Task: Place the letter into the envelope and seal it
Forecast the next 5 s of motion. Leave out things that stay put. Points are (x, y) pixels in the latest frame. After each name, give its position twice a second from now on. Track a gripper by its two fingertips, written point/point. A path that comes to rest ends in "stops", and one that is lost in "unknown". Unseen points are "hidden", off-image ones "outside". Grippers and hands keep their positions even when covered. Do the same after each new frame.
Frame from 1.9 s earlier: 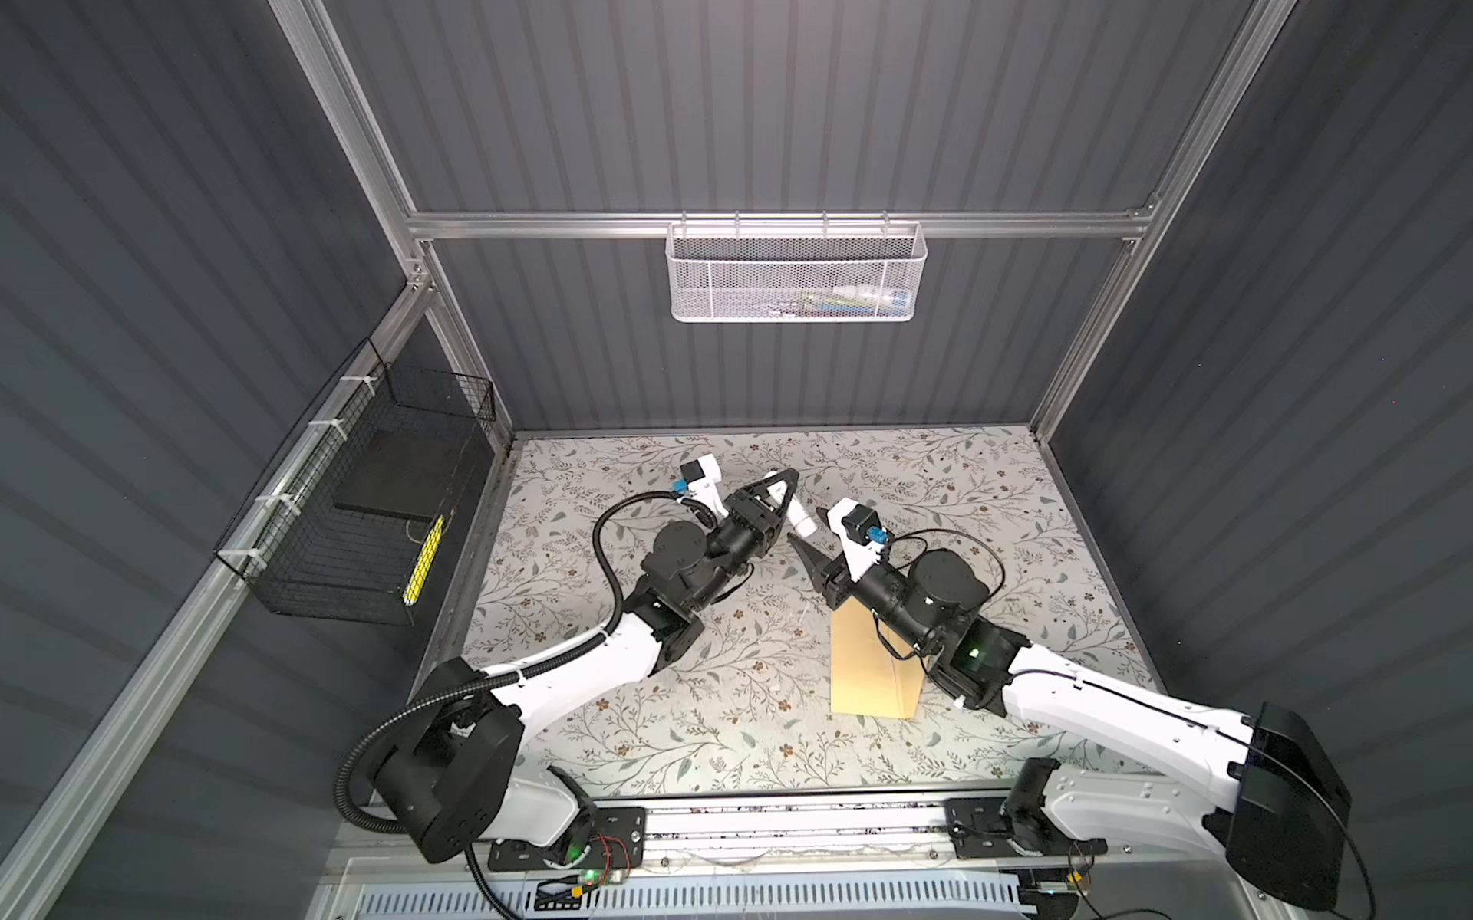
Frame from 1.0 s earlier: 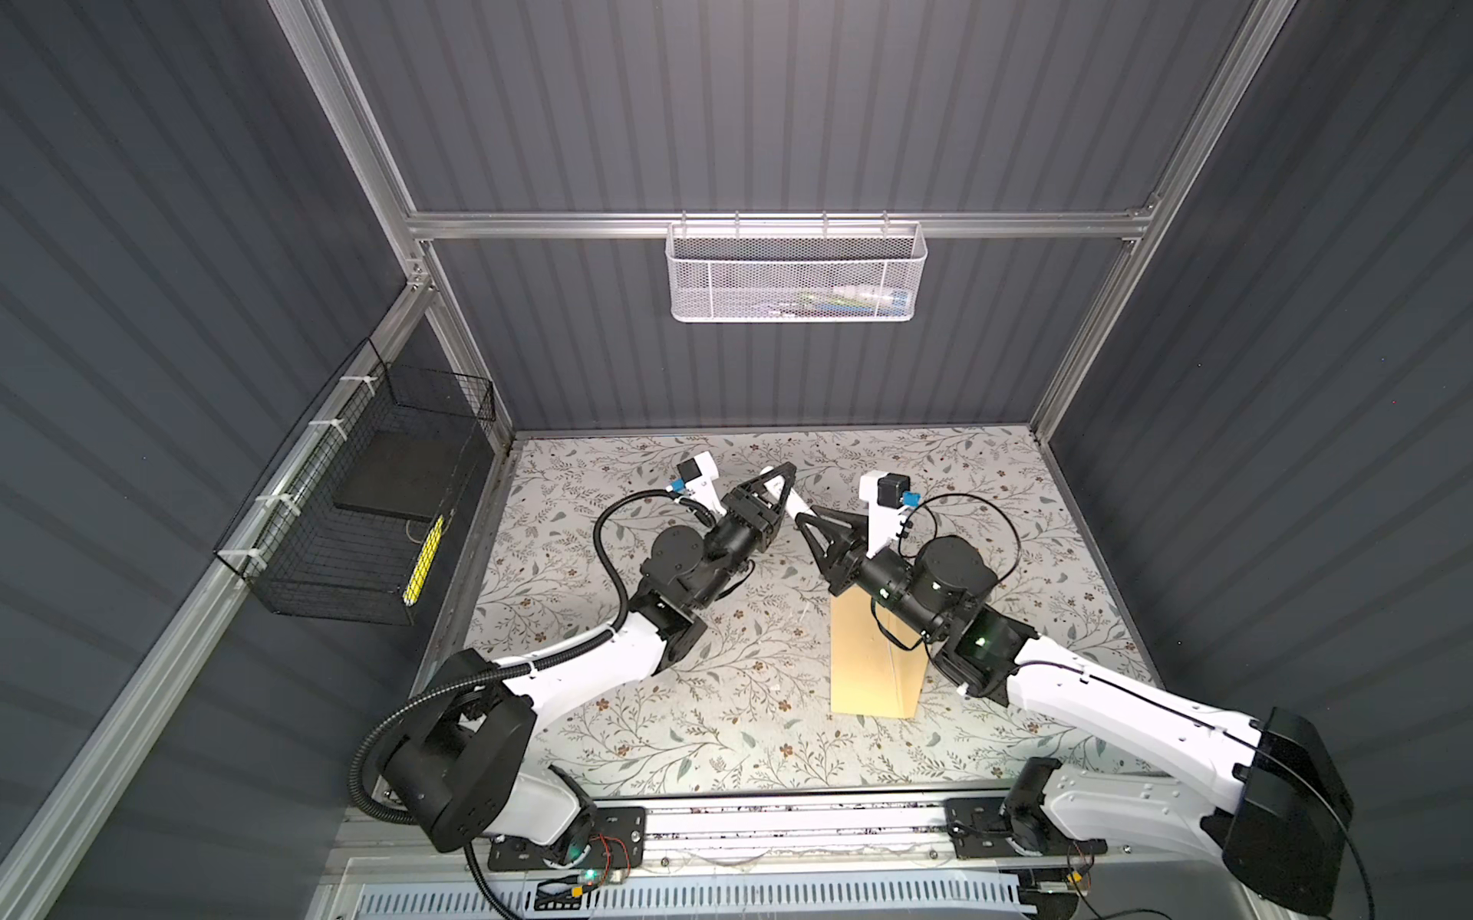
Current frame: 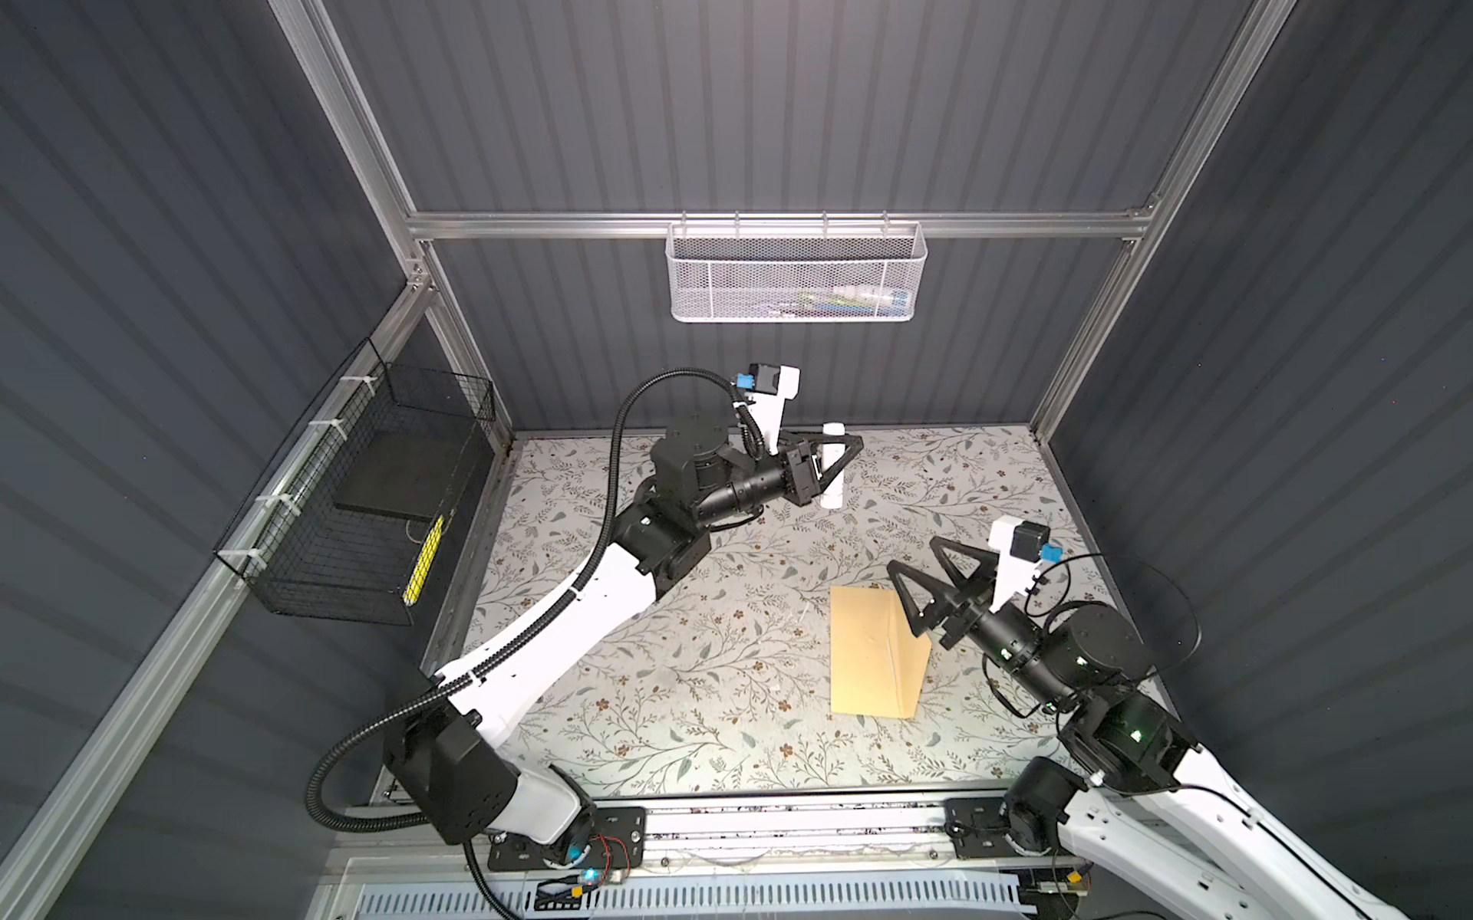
white glue stick: (833, 465) (833, 497) (831, 499) (828, 496) (825, 493) (835, 514) (853, 549) (862, 586) (868, 598) (873, 607) (879, 608)
robot's left gripper: (852, 441)/(861, 443) (851, 475)/(859, 477) (849, 483)/(857, 484) (849, 481)/(857, 482) (845, 474)/(852, 474) (826, 482)/(849, 482) (745, 446)/(790, 487) (803, 535)/(800, 611) (844, 562)/(832, 626) (850, 576)/(841, 617) (844, 597)/(840, 614)
robot's right gripper: (889, 565)/(928, 542) (826, 564)/(868, 525) (812, 533)/(843, 501) (815, 527)/(836, 508) (819, 521)/(827, 513) (819, 526)/(827, 519) (853, 569)/(862, 559) (862, 608)/(870, 597) (859, 619)/(866, 608) stops

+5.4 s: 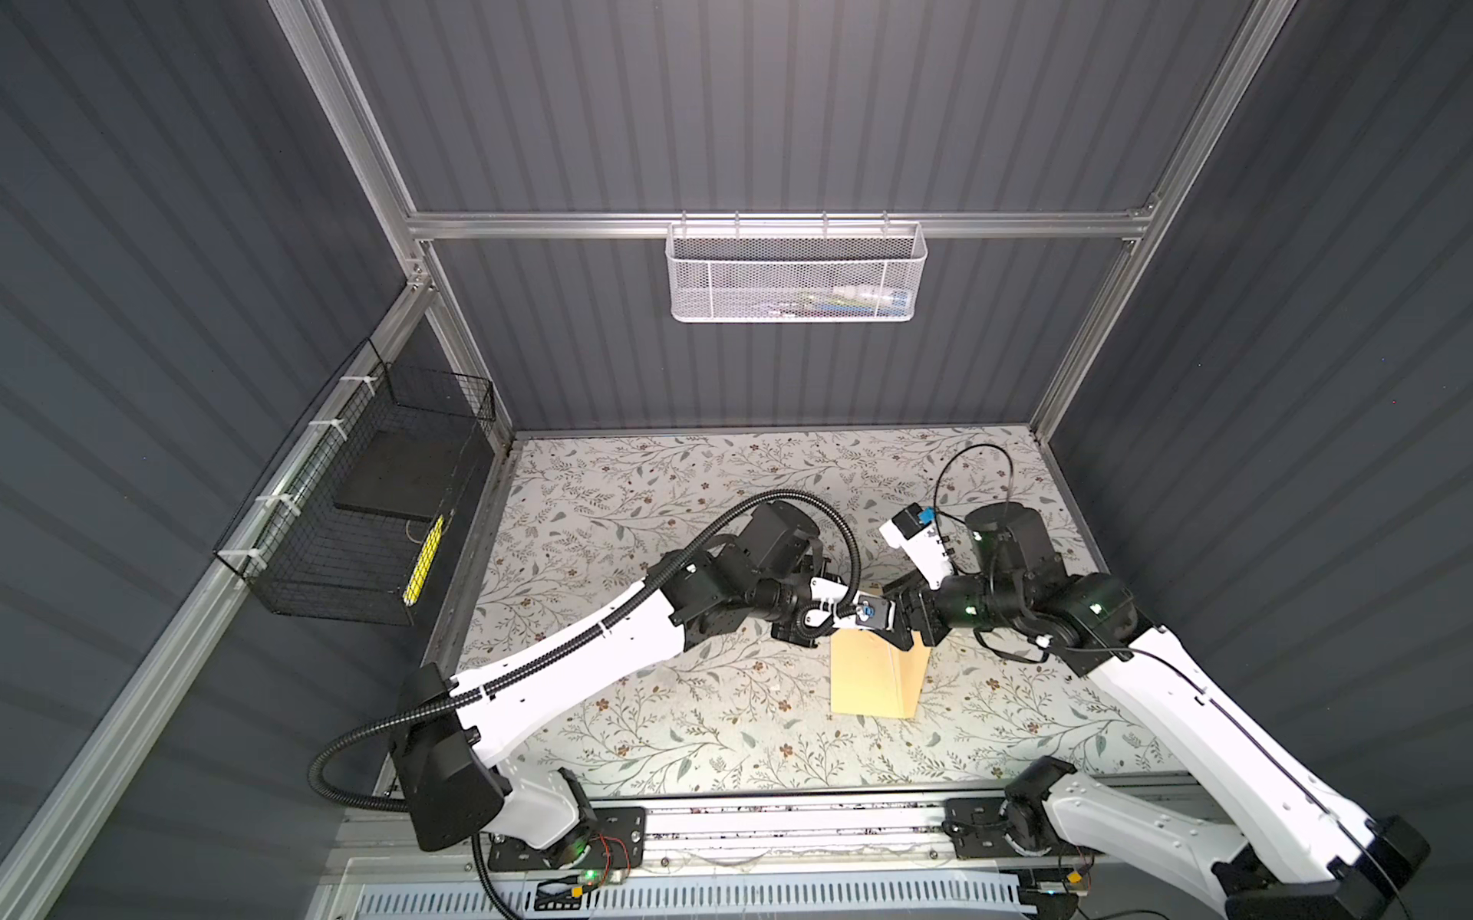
white glue stick: (884, 609) (911, 586) (912, 563) (914, 561) (911, 562) (905, 574) hidden hidden hidden hidden hidden
robot's left gripper: (851, 598)/(849, 616) (881, 576)/(886, 593) (896, 570)/(903, 585) (899, 569)/(906, 584) (834, 570)/(871, 617) (824, 623)/(838, 632) (845, 657)/(850, 659) (846, 669)/(847, 670) stops
robot's right gripper: (851, 615)/(878, 593) (888, 586)/(914, 568) (887, 558)/(905, 554) (887, 556)/(894, 555) (907, 551)/(918, 550) (890, 561)/(902, 560) (882, 569)/(894, 567) (881, 580)/(893, 579) (882, 578)/(893, 577) (882, 579)/(894, 578) (879, 593)/(891, 592)

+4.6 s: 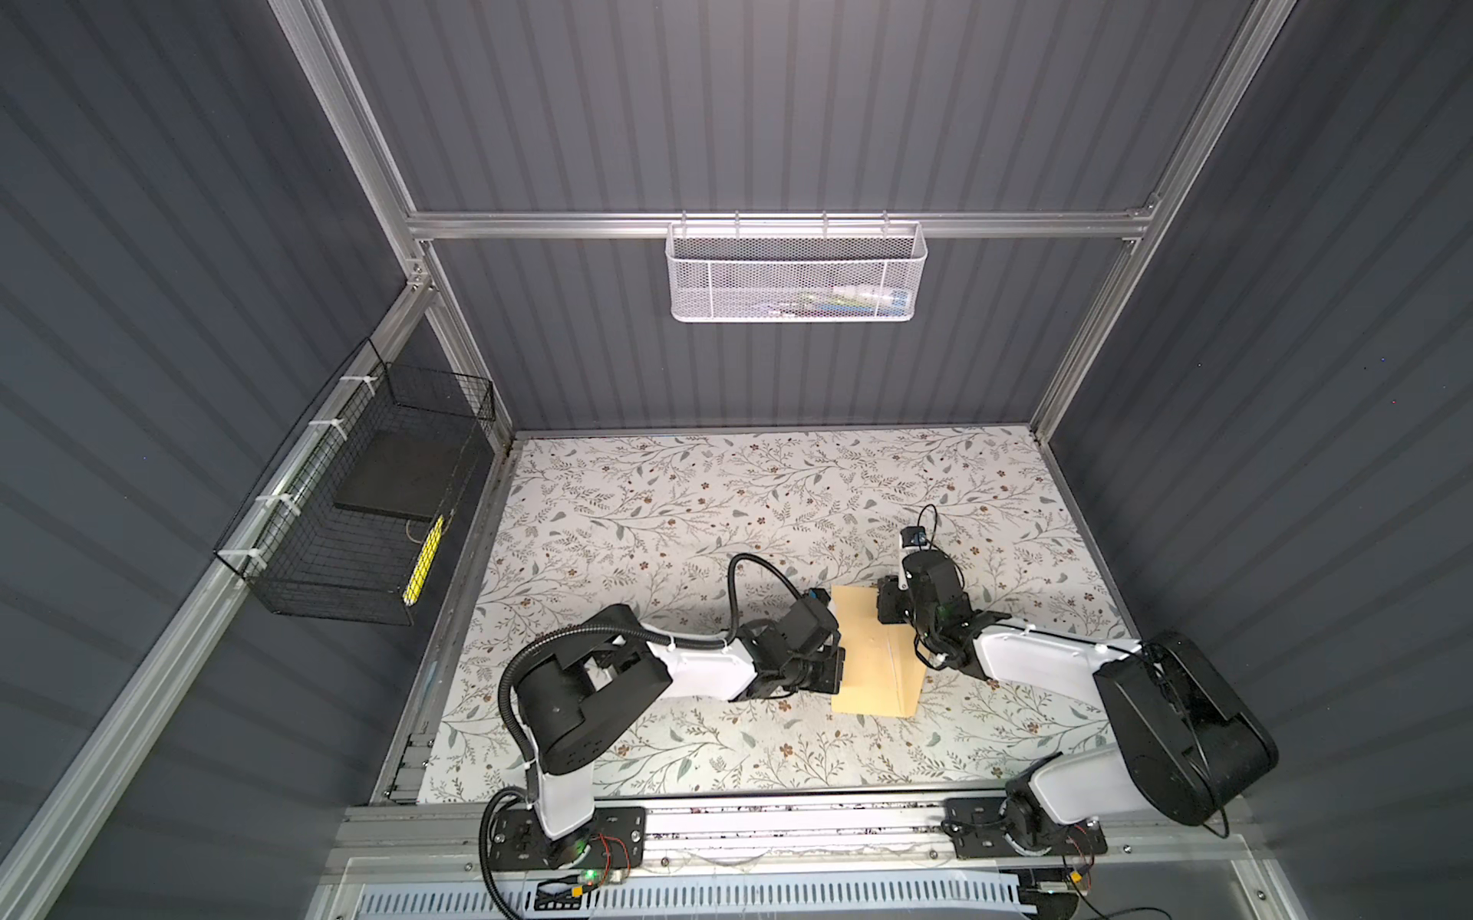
robot's left gripper: (840, 672)/(840, 672) (840, 669)/(840, 669) (839, 667)/(840, 667) (860, 661)/(865, 661) (859, 713)/(861, 713) stops
robot's right gripper: (881, 580)/(893, 580) (879, 596)/(891, 595) (884, 610)/(896, 610) (885, 611)/(897, 612) (885, 613)/(897, 613) (883, 628)/(896, 628) (880, 640)/(892, 641) (879, 657)/(892, 657) (876, 671)/(889, 672) (875, 684)/(887, 685) (900, 668)/(913, 671)

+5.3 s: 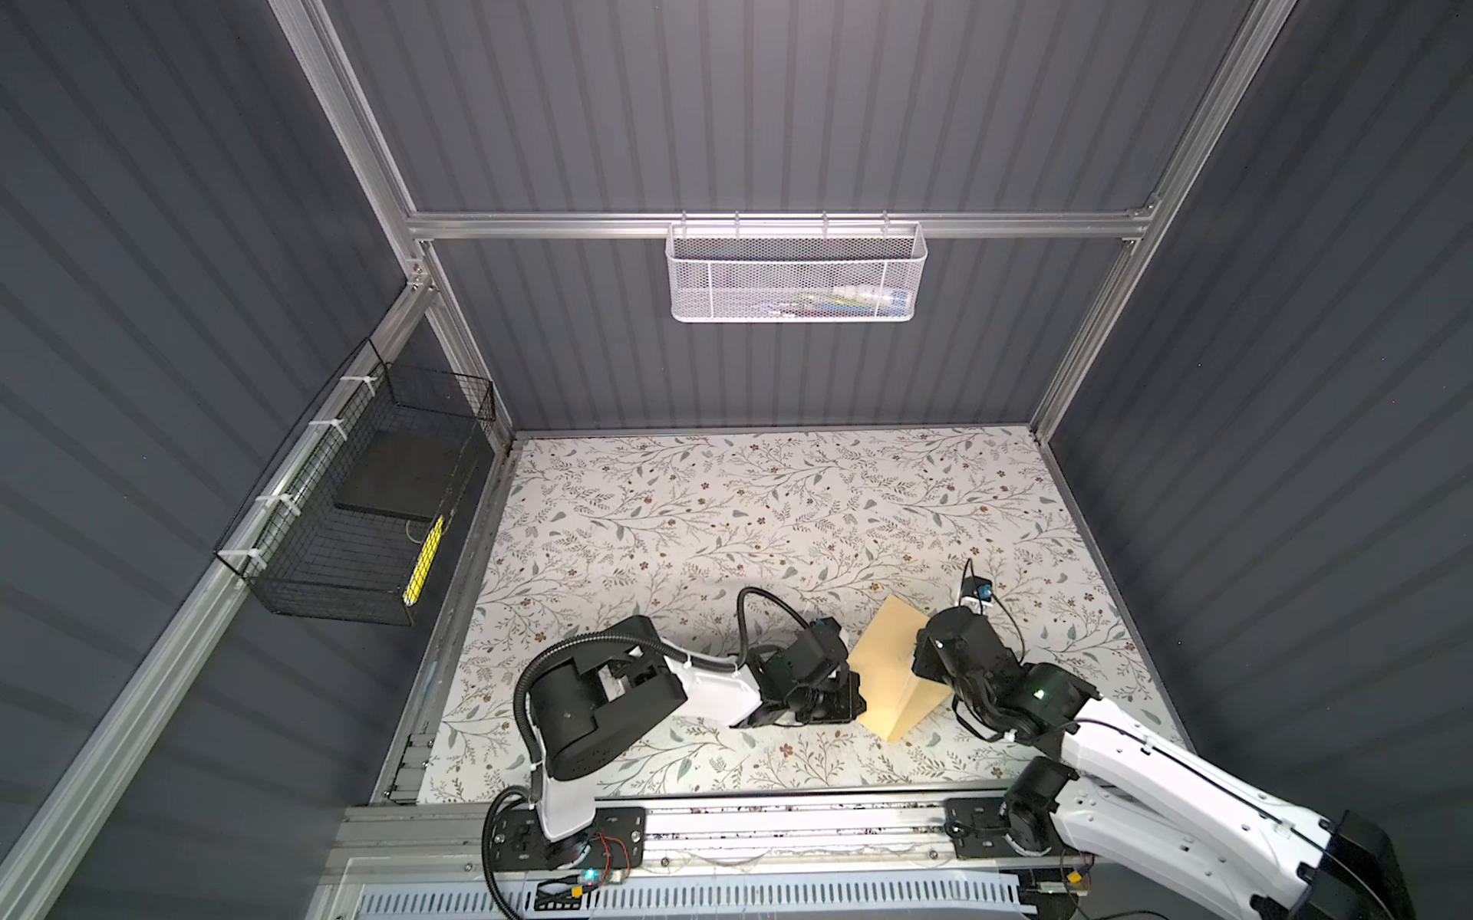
white glue stick: hidden hidden hidden hidden hidden hidden hidden (927, 568) (938, 535) (932, 528) (926, 530)
robot's left gripper: (862, 705)/(862, 705) (862, 705)/(863, 705) (862, 705)/(862, 705) (862, 705)/(862, 705) (862, 705)/(862, 705) (860, 706)/(861, 706) (858, 703)/(862, 703) (863, 636)/(904, 631) (871, 544)/(905, 522) (897, 534)/(913, 503) (916, 509)/(919, 494)
robot's right gripper: (920, 633)/(932, 637) (919, 606)/(931, 610) (929, 602)/(941, 607) (932, 607)/(945, 612) (914, 608)/(926, 612) (884, 625)/(897, 627) (887, 618)/(900, 621) (928, 542)/(939, 546) (927, 522)/(934, 522) (920, 519)/(925, 517) (912, 523)/(916, 520)

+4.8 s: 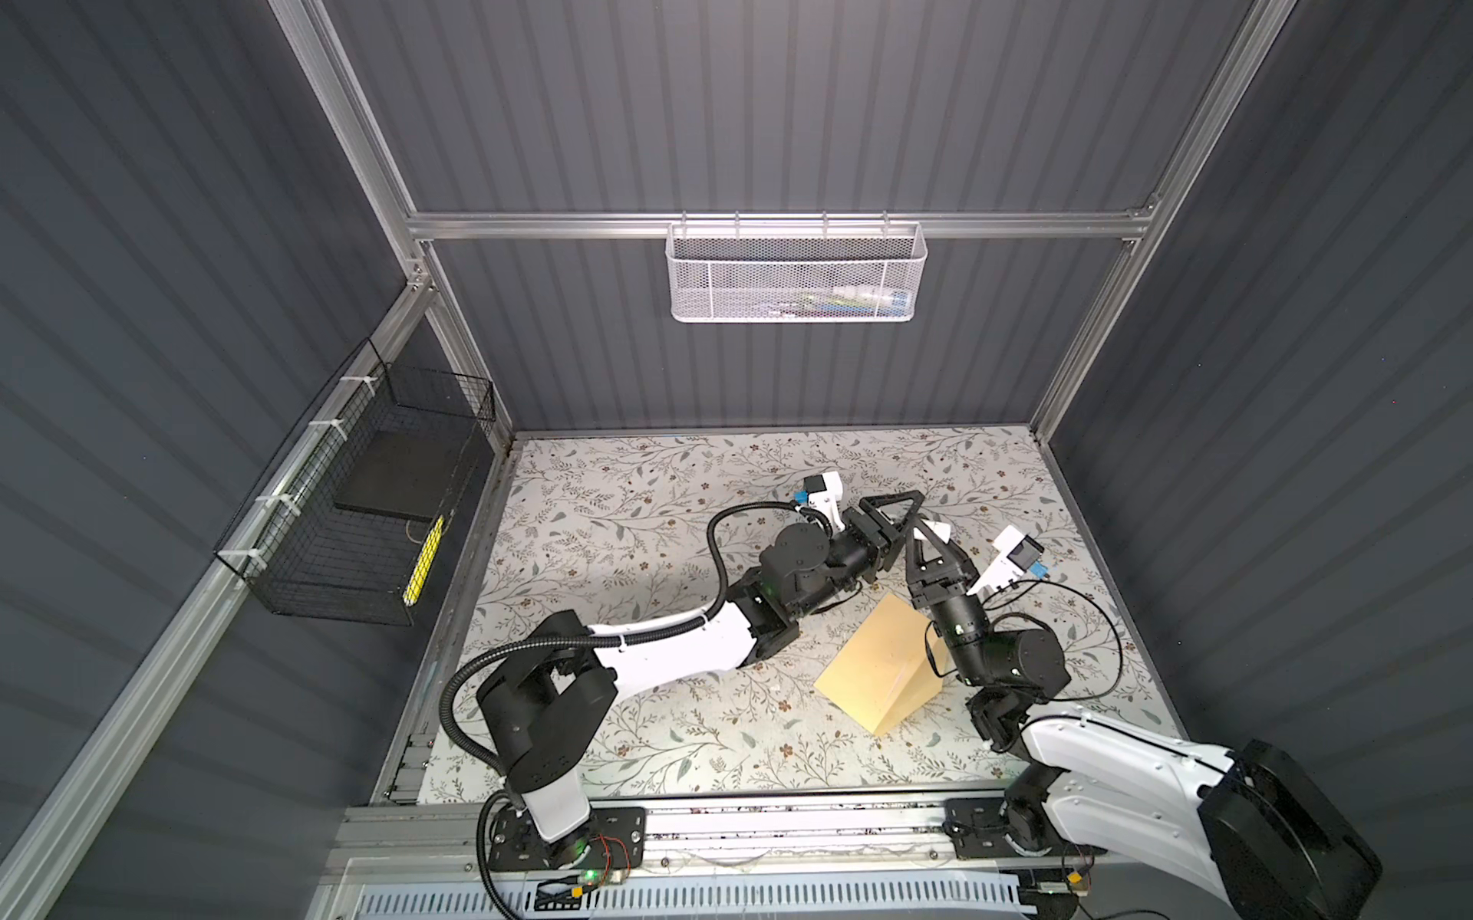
white glue stick: (925, 529) (928, 531) (923, 531) (847, 565) (771, 598) (732, 618) (716, 627) (700, 637) (700, 637) (700, 637) hidden
robot's left gripper: (915, 517)/(922, 496) (909, 507)/(912, 492) (905, 501)/(906, 491) (836, 518)/(839, 509) (771, 558)/(781, 554) (715, 612)/(727, 615) (706, 615)/(717, 620) (705, 613)/(724, 620) (717, 571)/(746, 579) (842, 577)/(844, 577) (849, 627)/(849, 627)
robot's right gripper: (910, 521)/(915, 519) (915, 525)/(920, 522) (910, 526)/(915, 523) (904, 545)/(928, 534) (926, 562)/(972, 572) (914, 624)/(966, 638) (904, 656)/(954, 675) (904, 656)/(953, 676) (930, 662)/(973, 689) (962, 699)/(963, 699) (934, 669)/(935, 669)

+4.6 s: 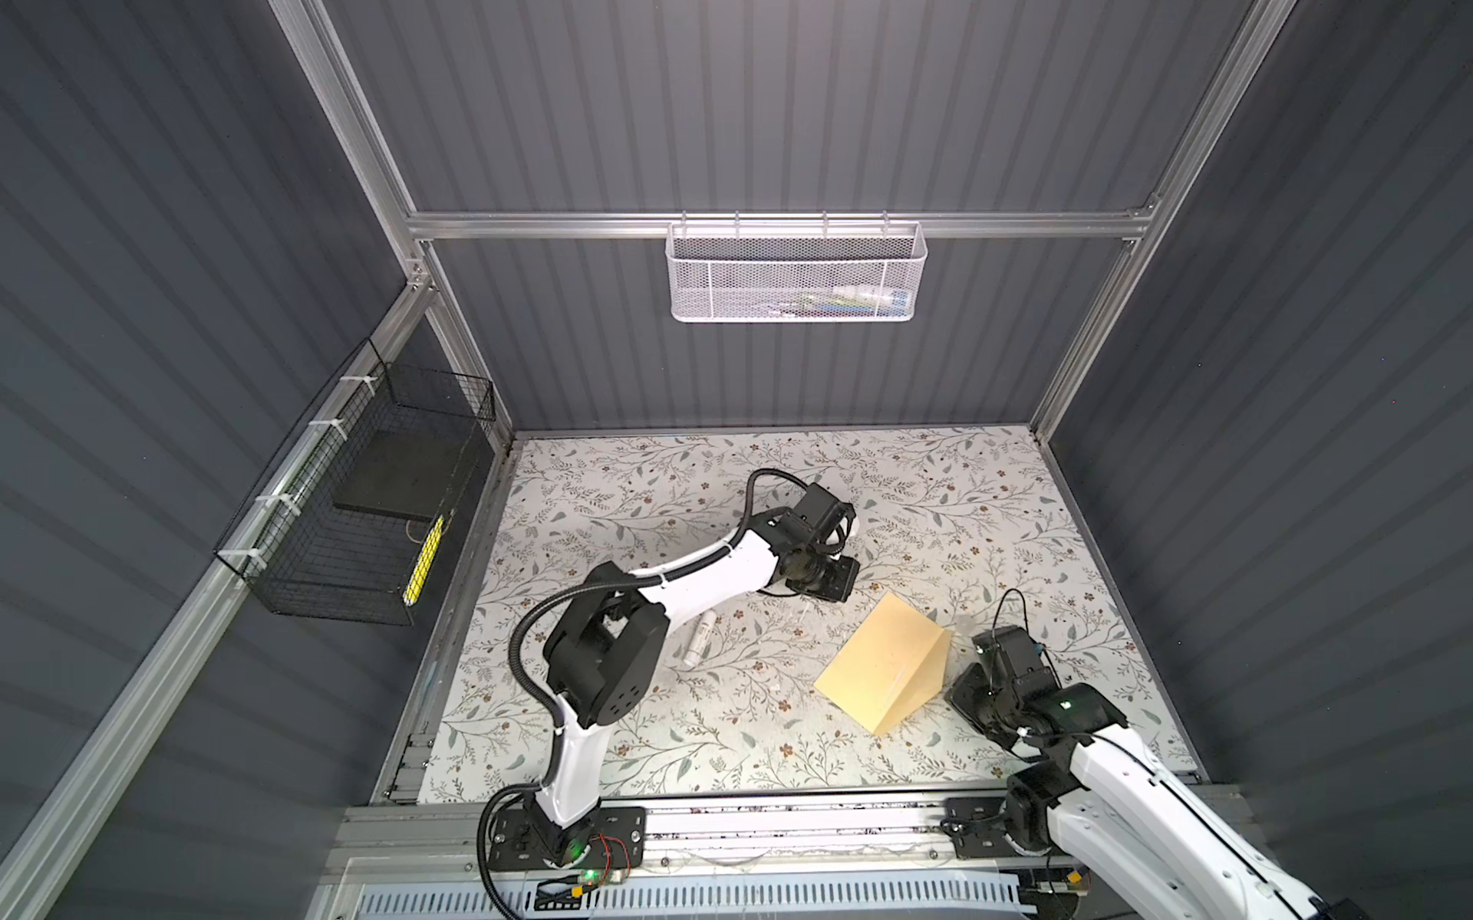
robot's left gripper: (848, 589)/(849, 589) (852, 626)/(852, 626) (855, 626)/(855, 626) (858, 625)/(858, 625) (859, 624)/(859, 624) (859, 624)/(859, 624) (862, 624)/(862, 624) (860, 622)/(860, 622) (862, 619)/(867, 620) (869, 685)/(872, 686) (867, 707)/(870, 708)
robot's right gripper: (957, 697)/(958, 698) (929, 663)/(929, 664) (903, 632)/(903, 632) (899, 617)/(899, 617) (958, 658)/(958, 658) (922, 658)/(922, 658) (899, 639)/(899, 639) stops

